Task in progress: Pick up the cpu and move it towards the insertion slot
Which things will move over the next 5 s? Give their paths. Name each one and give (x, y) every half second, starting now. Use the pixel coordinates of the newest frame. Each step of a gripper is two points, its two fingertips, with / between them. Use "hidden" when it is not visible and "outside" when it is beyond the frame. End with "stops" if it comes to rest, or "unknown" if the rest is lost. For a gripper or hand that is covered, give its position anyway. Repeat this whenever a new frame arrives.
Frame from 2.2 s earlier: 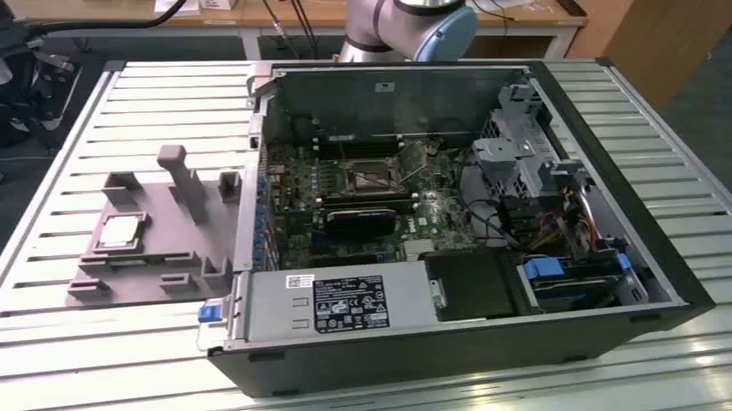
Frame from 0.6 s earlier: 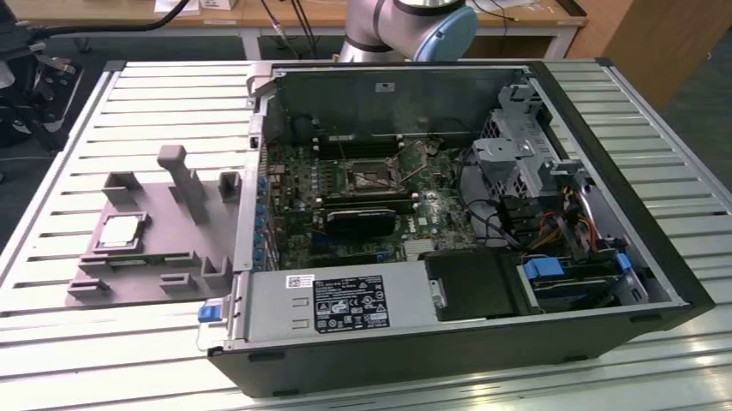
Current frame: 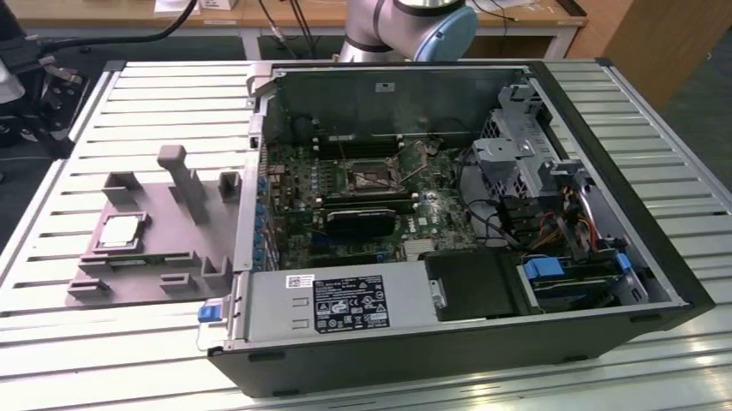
gripper: (72, 159)/(71, 159) (76, 165)/(76, 165) (81, 170)/(80, 170) (84, 175)/(84, 175) (87, 179)/(86, 179) (89, 184)/(89, 184) (93, 189)/(93, 189) (96, 194)/(96, 194) (99, 199)/(99, 199) (103, 203)/(103, 203) (106, 207)/(106, 207)

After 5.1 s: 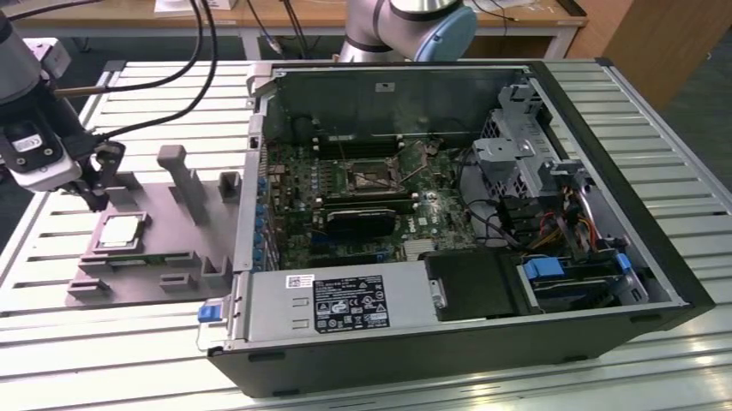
gripper: (107, 208)/(107, 208) (109, 212)/(109, 212) (110, 216)/(110, 216) (112, 220)/(112, 220) (115, 224)/(114, 224) (118, 228)/(117, 228) (121, 231)/(121, 231) (121, 232)/(121, 232) (124, 232)/(119, 232) (133, 231)/(109, 233) (139, 229)/(101, 232)

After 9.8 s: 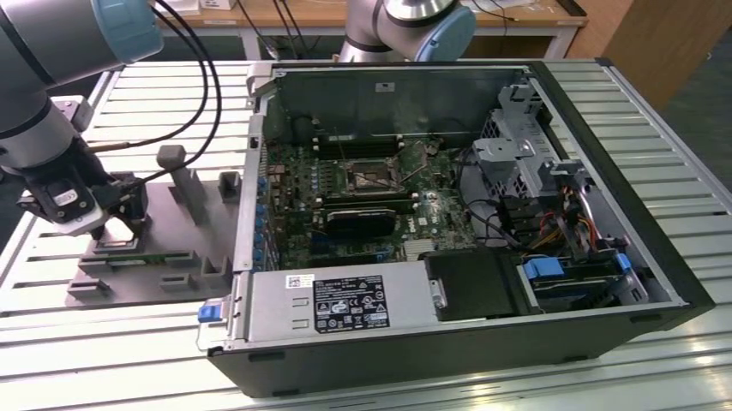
silver square CPU: (119, 231) (116, 227) (112, 223) (107, 219) (103, 215) (97, 208) (91, 201) (85, 193) (78, 185) (71, 176) (64, 167)
gripper: (141, 232)/(107, 235) (139, 230)/(105, 233) (137, 227)/(102, 230) (134, 223)/(99, 226) (130, 218)/(94, 221) (125, 212)/(89, 215) (120, 206)/(83, 209) (115, 198)/(77, 201) (109, 190)/(70, 193) (103, 181)/(62, 184) (95, 171)/(53, 174)

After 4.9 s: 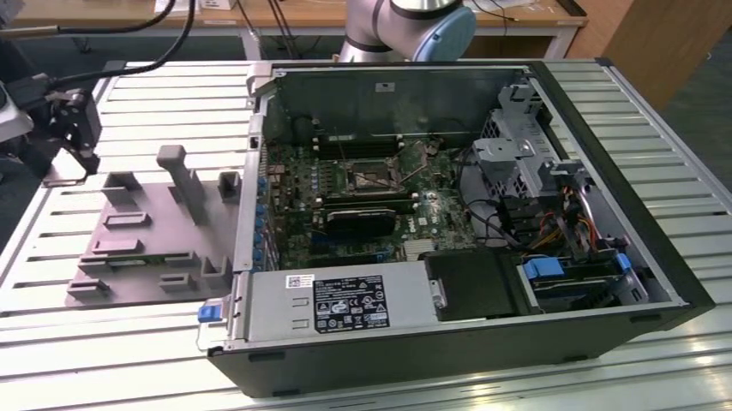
silver square CPU: (65, 169) (57, 158) (49, 148) (41, 140) (34, 131) (28, 124) (25, 121) (28, 119) (34, 119) (46, 118) (58, 118)
gripper: (97, 173)/(55, 176) (90, 163)/(47, 166) (83, 153)/(39, 156) (77, 145)/(32, 148) (71, 136)/(25, 139) (66, 128)/(18, 131) (65, 125)/(17, 129) (65, 125)/(17, 129) (74, 125)/(26, 129) (85, 125)/(37, 128) (99, 124)/(52, 128)

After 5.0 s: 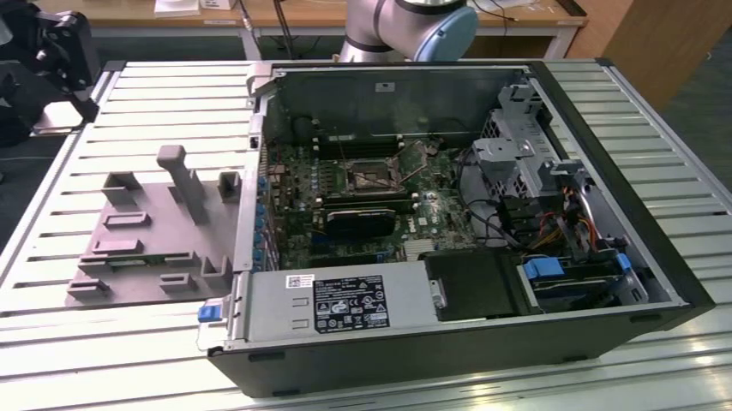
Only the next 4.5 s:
silver square CPU: (58, 118) (75, 116) (93, 116) (108, 115) (121, 115) (139, 115) (153, 114) (170, 114) (190, 113) (209, 112)
gripper: (99, 124)/(52, 128) (114, 124)/(67, 127) (131, 124)/(84, 127) (146, 123)/(100, 127) (160, 123)/(115, 126) (176, 122)/(131, 126) (192, 122)/(147, 125) (211, 122)/(166, 125) (230, 121)/(186, 124) (249, 121)/(205, 124)

